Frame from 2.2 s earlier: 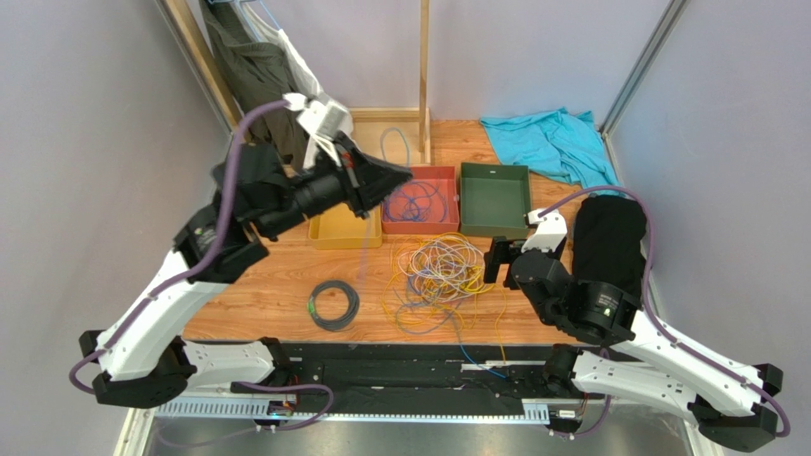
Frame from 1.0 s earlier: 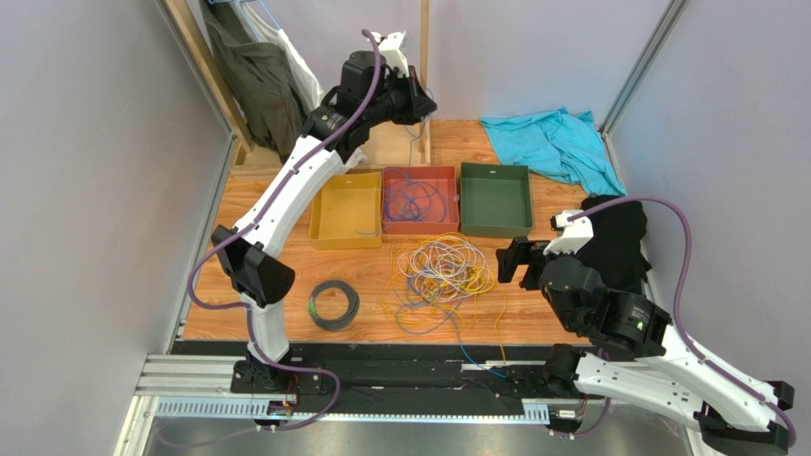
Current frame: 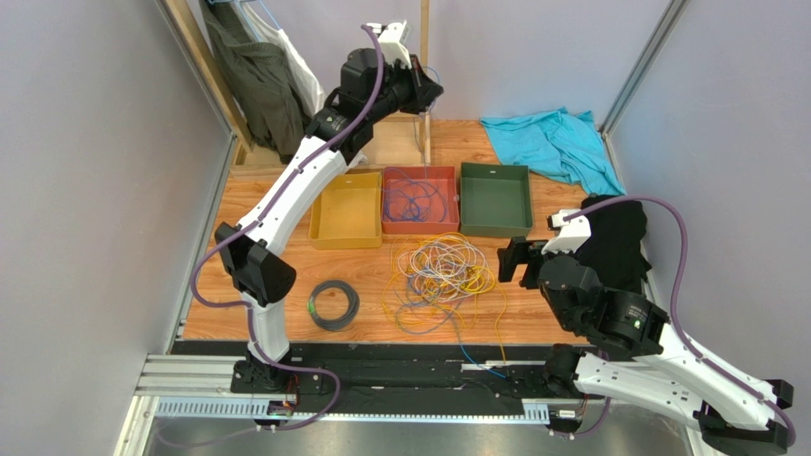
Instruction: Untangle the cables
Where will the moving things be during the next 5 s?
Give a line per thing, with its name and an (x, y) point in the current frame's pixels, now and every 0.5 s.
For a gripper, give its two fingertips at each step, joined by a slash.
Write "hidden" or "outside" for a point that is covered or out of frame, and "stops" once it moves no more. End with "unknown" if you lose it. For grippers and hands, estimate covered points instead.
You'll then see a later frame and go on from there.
blue cable: (427, 147) (419, 197) stops
white cable: (441, 263) (441, 263) (441, 263) (441, 263) (440, 264) (437, 267) (435, 268) (433, 267) (450, 242) (462, 224) (451, 233)
robot's left gripper: (442, 89)/(442, 89) (435, 175)/(435, 175) (420, 190)/(448, 194) (379, 195)/(412, 198) (350, 271)/(382, 273) (346, 279)/(372, 280) (346, 282)/(373, 283) (345, 284)/(371, 285) (355, 267)/(382, 270) (373, 242)/(399, 250) (416, 227)/(439, 245)
robot's right gripper: (500, 251)/(539, 249) (500, 252)/(539, 250) (493, 253)/(533, 250) (459, 261)/(496, 253) (429, 279)/(462, 267) (441, 269)/(441, 269) (428, 271)/(447, 262) (440, 275)/(440, 275) (493, 179)/(493, 179) (475, 193)/(475, 193) (467, 203)/(467, 203)

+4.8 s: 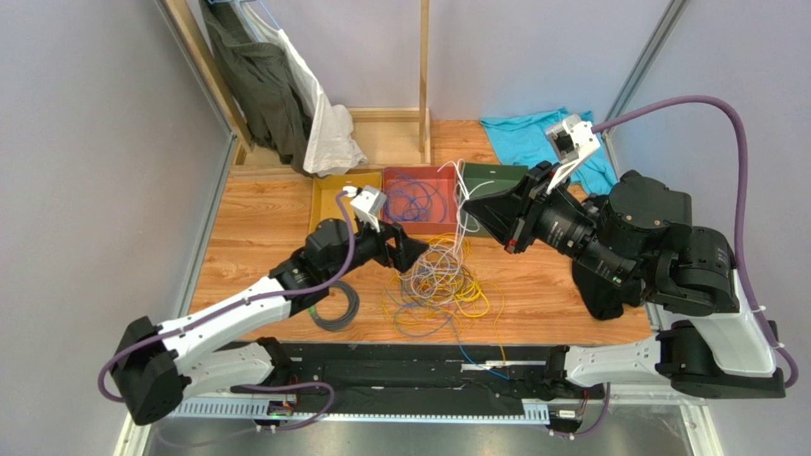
white cable: (451, 233) (451, 233) (450, 233) (441, 238) (408, 253) (347, 197) (303, 148) (292, 142) (271, 144) (175, 171) (113, 200)
white cable: (436, 272) (436, 272) (436, 273) (434, 276) (434, 281) (438, 290) (440, 297) stops
robot's left gripper: (401, 229)/(427, 244) (427, 231)/(447, 254) (419, 242)/(436, 267) (450, 253)/(452, 255) (399, 218)/(399, 218) (350, 140)/(350, 140) (312, 35)/(312, 35) (306, 32)/(306, 32) (284, 33)/(284, 33) (37, 9)/(37, 9) outside
robot's right gripper: (467, 202)/(467, 202) (468, 204)/(468, 204) (469, 208)/(469, 208) (462, 211)/(462, 211) (471, 238)/(495, 228) (459, 260)/(482, 251) (446, 263)/(469, 253) (419, 262)/(441, 251) (398, 237)/(419, 228) (392, 226)/(413, 217) (408, 230)/(429, 221)

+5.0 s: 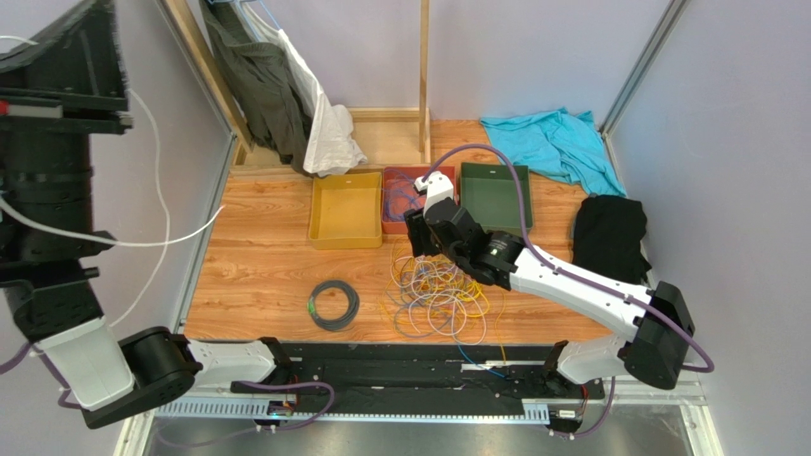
white cable: (108, 203) (190, 157) (283, 149) (308, 132) (319, 108) (311, 132) (335, 106) (350, 145) (354, 195) (350, 205) (346, 208)
robot's left gripper: outside outside outside outside outside outside outside (331, 34)/(331, 34) (330, 108)/(330, 108) (326, 173)/(326, 173) (320, 216)/(341, 211)
robot's right gripper: (409, 235)/(430, 226) (425, 252)/(445, 243) (444, 251)/(465, 244) (449, 252)/(471, 245) (451, 253)/(472, 245) (457, 258)/(478, 250) (458, 256)/(480, 248) (459, 256)/(481, 248) (458, 259)/(480, 251) (455, 263)/(476, 255) (450, 266)/(470, 257)

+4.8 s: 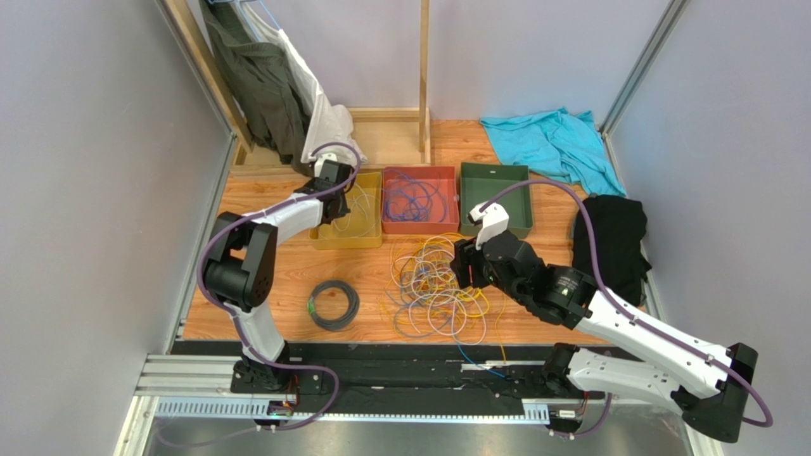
robot's left gripper: (332, 210)/(334, 210) (306, 190)/(338, 179) (308, 205)/(343, 197) (284, 228)/(315, 212) (283, 229)/(303, 205) (281, 213)/(298, 189) (296, 237)/(307, 215) (292, 237)/(297, 220) (291, 235)/(293, 228) (280, 207)/(280, 207) (308, 182)/(308, 182)

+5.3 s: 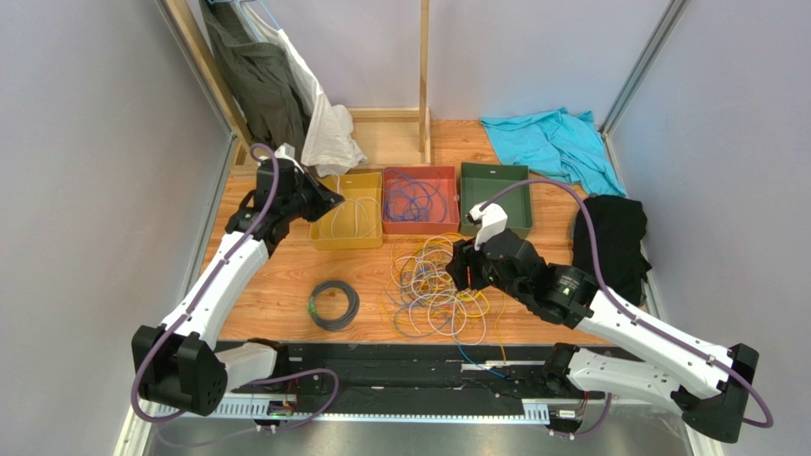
thin black cable: (438, 276) (438, 276) (438, 276) (438, 276) (438, 276) (439, 273) (442, 240) (451, 214) (461, 208) (466, 184) (483, 179)
robot's left gripper: (340, 198)/(340, 198) (346, 219)/(346, 219) (340, 213)/(352, 204) (319, 206)/(337, 194) (328, 238)/(345, 229) (331, 253)/(349, 246) (336, 250)/(353, 245) (340, 242)/(356, 238) (343, 253)/(358, 249) (348, 263)/(361, 260) (349, 265)/(362, 263)
robot's right gripper: (447, 268)/(466, 260) (455, 271)/(474, 263) (458, 274)/(477, 266) (454, 276)/(474, 267) (447, 284)/(467, 276) (452, 272)/(460, 270) (447, 229)/(447, 229) (466, 204)/(466, 204) (485, 191)/(485, 191) (485, 169)/(485, 169) (505, 152)/(505, 152)

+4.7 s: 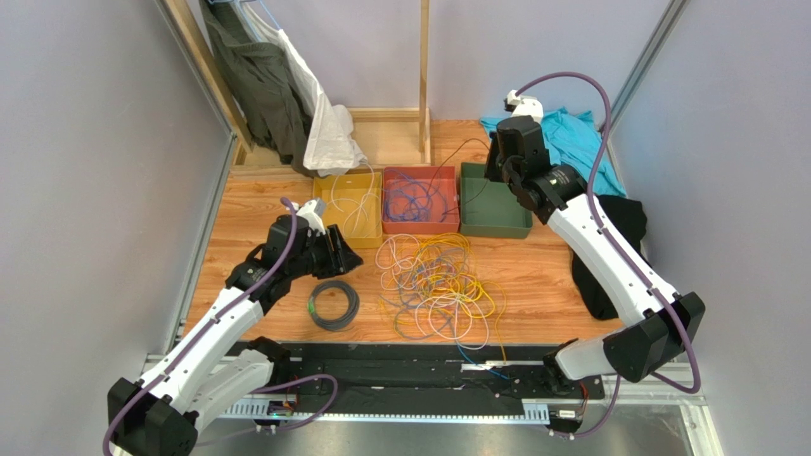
thin black cable: (466, 175) (487, 186) (485, 197) (487, 185) (488, 203) stops
blue cable: (431, 276) (431, 276) (431, 276) (431, 276) (431, 276) (431, 276) (431, 276) (431, 273) (436, 246) (436, 220) (428, 199)
robot's left gripper: (348, 264)/(361, 261) (350, 268)/(363, 265) (351, 270)/(364, 267) (353, 270)/(365, 267) (353, 272)/(366, 269) (355, 269)/(367, 267) (356, 271)/(368, 269) (356, 273)/(368, 271) (355, 266)/(367, 264) (370, 243)/(386, 247) (406, 235)/(424, 262)
robot's right gripper: (493, 160)/(493, 160) (504, 156)/(504, 156) (499, 186)/(499, 186) (510, 164)/(510, 164) (503, 192)/(508, 194) (470, 199)/(491, 201) (447, 271)/(465, 269) (455, 261)/(455, 261) (445, 213)/(445, 213) (467, 192)/(467, 192) (460, 179)/(460, 179)

